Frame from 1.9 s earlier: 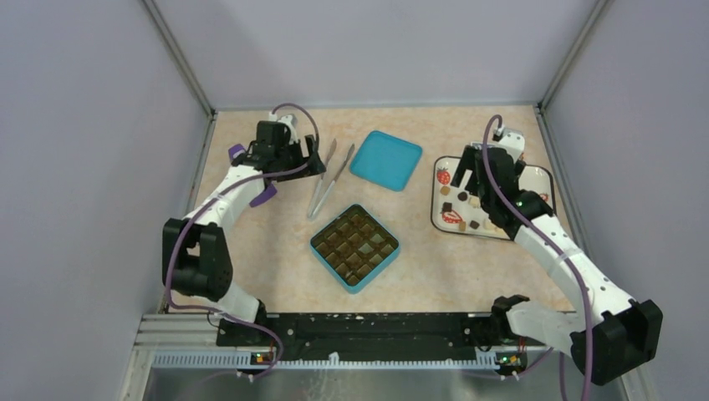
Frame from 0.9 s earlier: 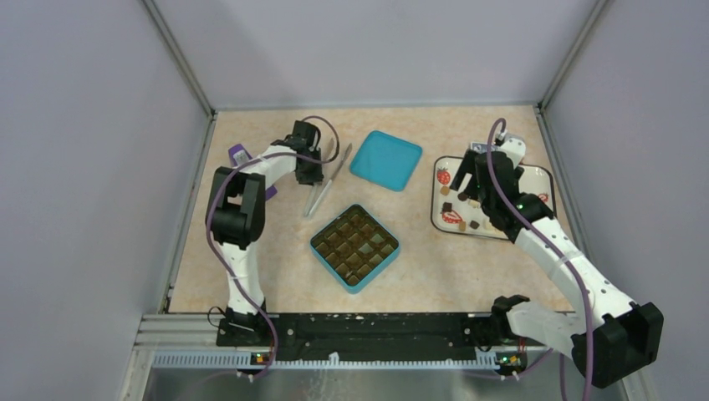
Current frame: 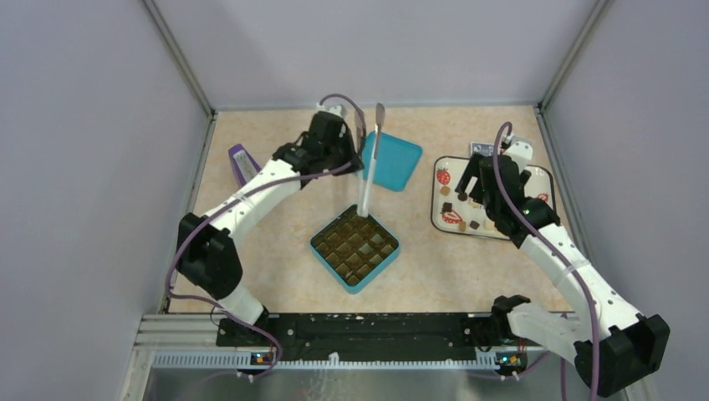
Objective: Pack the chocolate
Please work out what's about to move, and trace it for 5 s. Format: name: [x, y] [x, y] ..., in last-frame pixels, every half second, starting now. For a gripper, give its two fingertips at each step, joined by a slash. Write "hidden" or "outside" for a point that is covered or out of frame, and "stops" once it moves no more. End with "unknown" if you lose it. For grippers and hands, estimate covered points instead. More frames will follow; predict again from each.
metal tongs: [367, 158] [400, 199] [412, 219] [412, 233] [412, 233] [412, 233] [412, 233] [414, 233] [417, 231] [444, 221] [465, 225]
robot's left gripper: [361, 166]/[361, 166] [400, 209]/[400, 209] [408, 225]/[408, 225] [399, 235]/[415, 230] [346, 170]/[365, 162] [301, 178]/[322, 170] [310, 183]/[332, 176] [313, 185]/[334, 178] [313, 186]/[334, 179] [308, 184]/[330, 178] [305, 183]/[327, 177]
robot's right gripper: [466, 178]/[496, 189] [484, 180]/[515, 192] [486, 193]/[518, 204] [480, 195]/[512, 205] [435, 211]/[465, 214] [407, 243]/[435, 240] [405, 240]/[430, 236] [405, 237]/[427, 234] [411, 235]/[419, 234] [427, 205]/[434, 204] [461, 226]/[468, 226]

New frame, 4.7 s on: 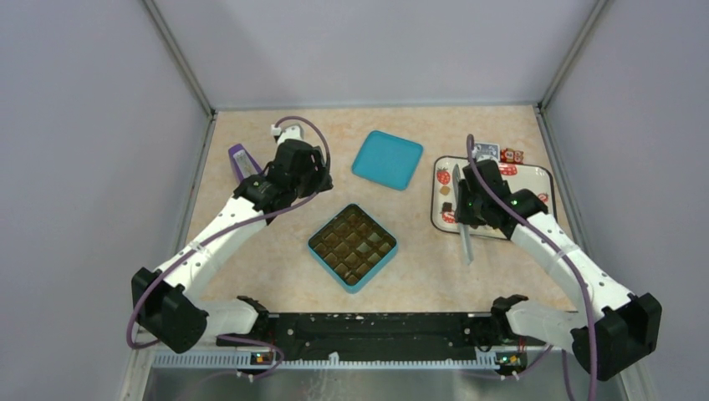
metal tongs: [462, 215] [462, 225] [458, 222] [459, 221] [459, 221] [460, 222] [460, 223] [461, 220] [437, 214] [407, 215] [388, 223]
teal compartment box: [352, 247] [352, 247] [352, 247] [352, 247] [352, 247] [352, 247] [353, 247] [358, 243] [364, 240] stops
dark square chocolate: [446, 207] [446, 207] [446, 207] [446, 207] hidden hidden hidden [449, 201] [420, 195] [387, 196] [368, 204]
robot's left gripper: [307, 184]/[329, 178] [303, 182]/[325, 177] [301, 182]/[324, 176] [301, 181]/[324, 176] [303, 184]/[326, 179] [292, 212]/[323, 205] [283, 251]/[311, 238] [319, 256]/[339, 240] [327, 232]/[348, 219] [291, 215]/[313, 198] [290, 224]/[311, 206]
robot's right gripper: [458, 215]/[464, 215] [457, 226]/[467, 226] [453, 224]/[466, 224] [453, 222]/[467, 223] [453, 222]/[463, 223] [456, 222]/[466, 222] [459, 221]/[469, 221] [460, 221]/[470, 221] [435, 207]/[445, 206] [389, 221]/[398, 218] [379, 225]/[388, 223]

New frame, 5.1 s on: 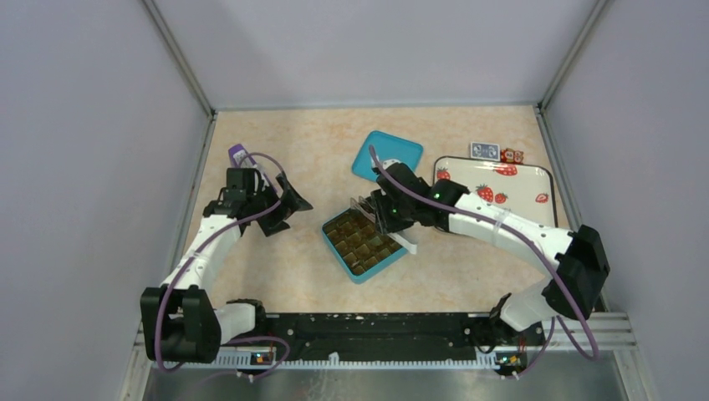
metal tongs: [383, 225] [383, 225] [383, 225] [430, 212] [462, 204] [458, 206] [455, 207] [455, 208] [452, 207] [447, 206] [429, 210]
caramel round chocolate: hidden hidden hidden hidden [445, 191] hidden hidden hidden hidden hidden [408, 188]
robot's right gripper: [378, 227]/[387, 224] [378, 227]/[387, 225] [378, 227]/[387, 224] [405, 203]/[412, 202] [456, 208]/[466, 208] [451, 208]/[463, 208] [448, 210]/[461, 209] [449, 210]/[460, 210] [455, 209]/[464, 209] [459, 206]/[469, 206] [420, 211]/[429, 208]

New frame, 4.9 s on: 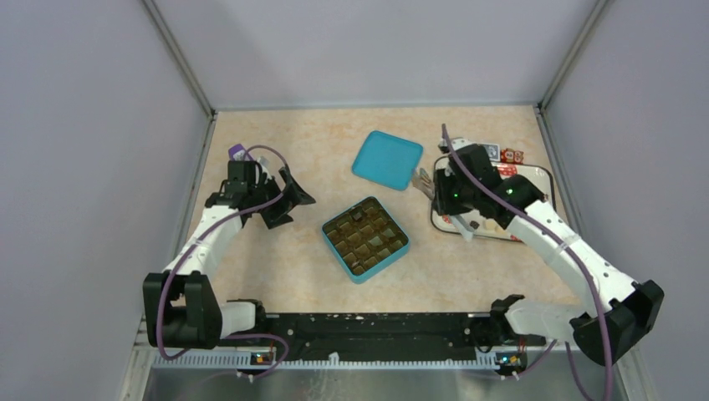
metal tongs: [443, 205] [408, 216] [400, 217] [399, 220] [409, 211] [447, 204] [475, 211] [471, 212] [466, 212] stops
caramel round chocolate: [424, 182] [384, 196] [378, 197] [373, 207] stops
robot's right gripper: [436, 205]/[445, 203] [401, 218]/[409, 215] [395, 220]/[403, 216] [392, 223]/[402, 218] [396, 218]/[402, 215] [464, 200]/[473, 201] [470, 215]/[483, 215] [463, 214]/[476, 215] [460, 213]/[472, 213] stops

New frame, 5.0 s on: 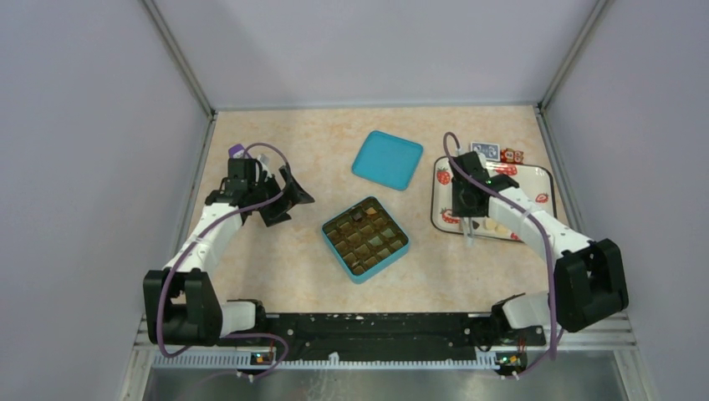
metal tongs: [465, 215] [466, 205] [423, 215] [381, 227] [377, 236] [378, 244] [405, 231] [438, 215] [469, 212] [476, 215] [481, 217]
dark round chocolate: hidden [456, 175] [404, 189] [353, 204] [350, 213] [348, 221] stops
robot's left gripper: [291, 216]/[312, 200] [286, 211]/[309, 196] [279, 202]/[302, 187] [280, 203]/[303, 187] stops
robot's right gripper: [461, 212]/[470, 212] [463, 205]/[473, 205] [407, 218]/[415, 214] [375, 230]/[383, 226] [369, 240]/[377, 235] [372, 248]/[380, 243] [371, 248]/[382, 241] [398, 218]/[403, 217] [475, 218]/[488, 221] stops

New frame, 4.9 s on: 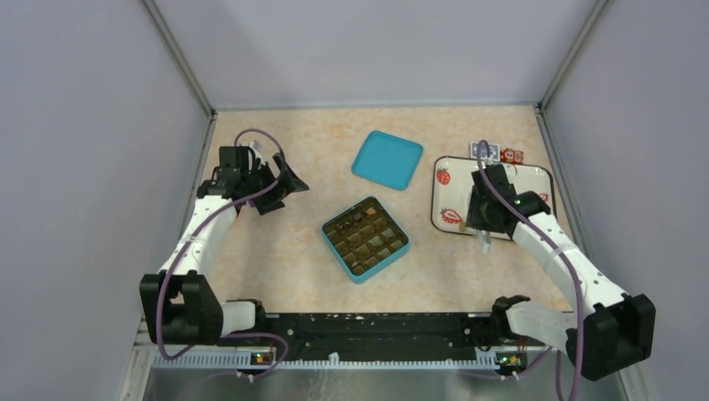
metal tongs: [481, 217] [479, 216] [478, 215] [456, 211] [405, 219] [376, 236] [373, 238] [375, 233] [377, 229] [462, 215] [476, 226]
cream chocolate: hidden hidden hidden hidden [377, 196] [344, 219] [338, 225] [336, 230] stops
robot's right gripper: [474, 222]/[489, 224] [470, 219]/[484, 221] [471, 217]/[481, 219] [462, 204]/[471, 205] [390, 227]/[399, 223] [371, 239]/[379, 234] [364, 244]/[371, 239] [361, 243]/[370, 237] [370, 232]/[374, 230] [458, 210]/[465, 211] [469, 232]/[481, 233]

